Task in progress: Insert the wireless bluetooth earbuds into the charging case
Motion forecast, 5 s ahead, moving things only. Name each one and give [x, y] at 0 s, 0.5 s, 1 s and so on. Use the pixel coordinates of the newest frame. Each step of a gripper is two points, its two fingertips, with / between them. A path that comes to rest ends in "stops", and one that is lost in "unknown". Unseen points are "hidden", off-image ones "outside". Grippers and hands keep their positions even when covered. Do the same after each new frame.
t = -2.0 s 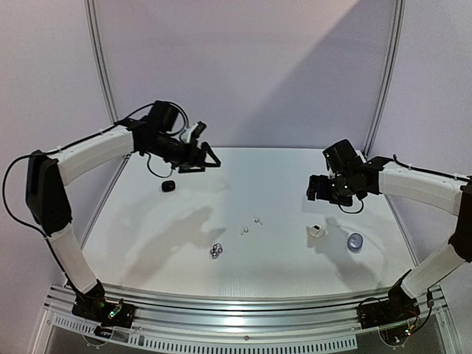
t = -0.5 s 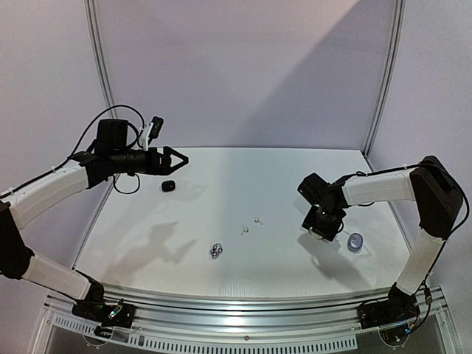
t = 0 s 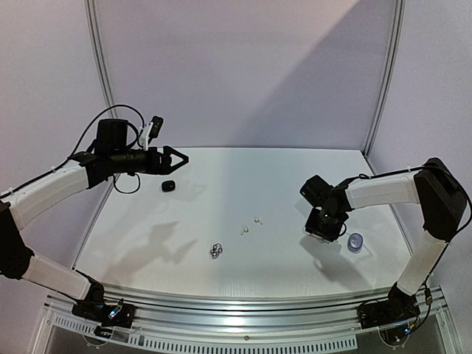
white charging case: [317, 231] hidden hidden hidden hidden [204, 153] [196, 151] [193, 152] stops
robot's left gripper: [171, 159]/[187, 159] [175, 156]/[188, 157] [192, 147]/[196, 153] [200, 141]/[201, 150] [202, 148]/[203, 150] [201, 147]/[201, 149] [189, 147]/[187, 153] [188, 149]/[185, 154] [190, 155]/[186, 162] stops
robot's right gripper: [312, 232]/[324, 236] [293, 214]/[307, 213] [223, 166]/[233, 151] [207, 159]/[214, 140] [208, 162]/[214, 144] [199, 173]/[215, 134] [195, 167]/[204, 148] [195, 161]/[198, 155] [194, 159]/[197, 153] [193, 160]/[196, 153] [191, 163]/[200, 145]

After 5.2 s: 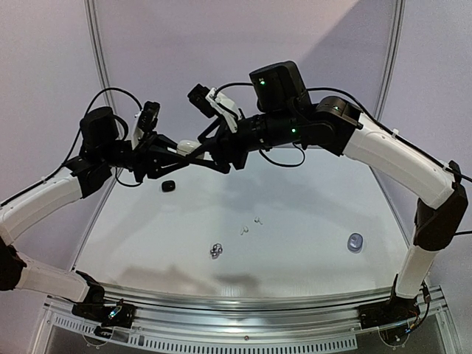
white charging case: [190, 150] [190, 155] [192, 161] [192, 159] [189, 160] [186, 161] [185, 161] [184, 161] [184, 161] [184, 158] [182, 152]
robot's left gripper: [190, 155]/[187, 161] [190, 159]/[188, 166] [191, 166]/[188, 174] [191, 165]/[189, 171] [188, 163]/[188, 167] [184, 168]/[185, 172] [182, 166]/[184, 170] [183, 166]/[184, 170] [183, 166]/[184, 170] [183, 166]/[184, 170] [180, 157]/[182, 161]
robot's right gripper: [189, 159]/[199, 140] [192, 159]/[200, 145] [196, 150]/[205, 138] [194, 145]/[206, 132] [231, 120]/[253, 118] [249, 201]/[264, 194] [248, 216]/[260, 210] [252, 220]/[259, 216] [254, 221]/[260, 217] [255, 221]/[258, 219] [243, 180]/[247, 178]

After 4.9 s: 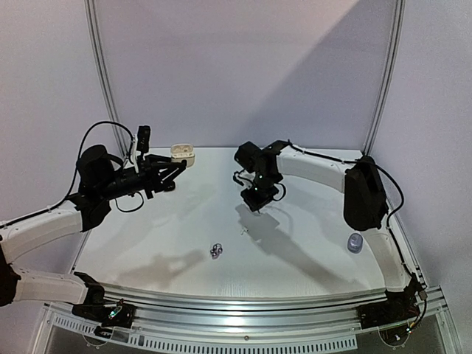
white charging case: [183, 156] [178, 140] [175, 131] stops
white earbud: [257, 212] hidden [179, 114] [176, 120] [176, 126] [176, 128] stops
robot's left gripper: [181, 161]/[183, 165] [178, 145]/[182, 149] [176, 137]/[180, 142] [177, 138]/[181, 142] [178, 138]/[181, 142] [178, 138]/[181, 143] [179, 141]/[183, 145] [179, 141]/[183, 145] [178, 140]/[182, 144] stops
robot's right gripper: [252, 209]/[255, 207] [203, 81]/[207, 79] [178, 110]/[182, 107] [175, 117]/[179, 112] [177, 122]/[180, 117] [176, 124]/[180, 119] [178, 129]/[181, 124] stops

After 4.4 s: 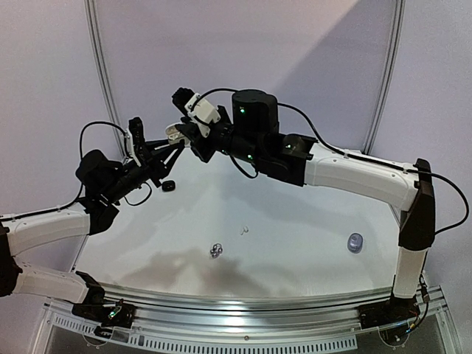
robot's right gripper: [177, 128]/[181, 123] [177, 130]/[182, 123] [177, 128]/[183, 121] [173, 130]/[184, 117] [226, 64]/[243, 64] [237, 180]/[254, 182] [236, 218]/[252, 218] [238, 230]/[249, 229] [244, 232]/[254, 230] [242, 233]/[254, 230] [240, 228]/[248, 226]

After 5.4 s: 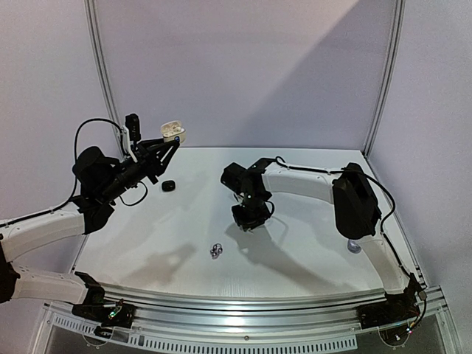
white charging case: [173, 133] [173, 133] [173, 132] [169, 116] stops
white earbud: [177, 133] [177, 133] [176, 131] [173, 114] hidden hidden hidden hidden hidden hidden hidden
white earbud: [245, 230] [245, 230] hidden [173, 83] [159, 108] [158, 115] [159, 116] hidden hidden hidden hidden
robot's left gripper: [173, 139]/[177, 142] [173, 139]/[177, 142] [172, 138]/[176, 141] [168, 119]/[173, 122] stops
robot's right gripper: [245, 229]/[251, 227] [245, 229]/[250, 228] [216, 137]/[221, 137] [166, 84]/[171, 83] [157, 101]/[161, 99] [155, 108]/[160, 105] [156, 109]/[160, 106] [156, 116]/[161, 113] [156, 113]/[161, 110] [157, 107]/[161, 104] [159, 109]/[164, 106]

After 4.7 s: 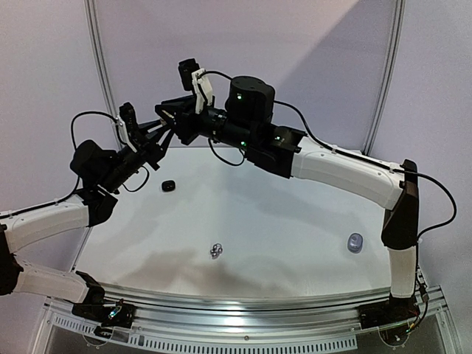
white charging case: [168, 116] [169, 116] [170, 116] [172, 118] [171, 118] [170, 117] [171, 119] [172, 121] [175, 128] [178, 134] [179, 135]
robot's left gripper: [171, 119]/[175, 123] [170, 119]/[175, 123] [172, 122]/[176, 126] [172, 123]/[177, 127] [172, 123]/[177, 127] [170, 122]/[175, 126] [171, 124]/[176, 129] [172, 125]/[177, 130] [176, 134]/[180, 138] [178, 137]/[182, 142] [179, 139]/[183, 143]
robot's right gripper: [158, 108]/[162, 106] [160, 110]/[164, 107] [162, 113]/[166, 111] [165, 114]/[169, 112] [165, 115]/[169, 113] [164, 113]/[168, 112] [165, 118]/[169, 116] [165, 120]/[169, 117] [169, 127]/[173, 124] [170, 130]/[174, 126] [172, 133]/[177, 128]

